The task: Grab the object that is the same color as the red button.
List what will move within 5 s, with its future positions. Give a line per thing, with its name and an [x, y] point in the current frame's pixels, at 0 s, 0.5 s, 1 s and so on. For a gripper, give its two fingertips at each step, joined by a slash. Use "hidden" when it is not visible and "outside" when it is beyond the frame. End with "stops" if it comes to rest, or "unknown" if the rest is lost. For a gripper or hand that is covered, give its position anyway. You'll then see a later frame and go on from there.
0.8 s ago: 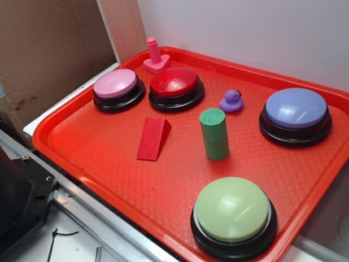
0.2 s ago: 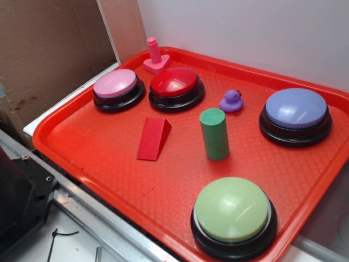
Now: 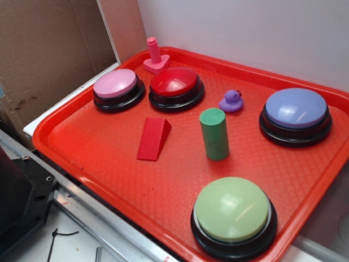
robot's right gripper: outside [110, 6]/[137, 31] [72, 17]/[124, 25] [64, 22]/[120, 24] [99, 28]/[153, 25] [112, 89]/[158, 89] [128, 122]/[169, 126] [145, 132]/[182, 137] [136, 119]/[167, 118] [90, 47]/[127, 35] outside

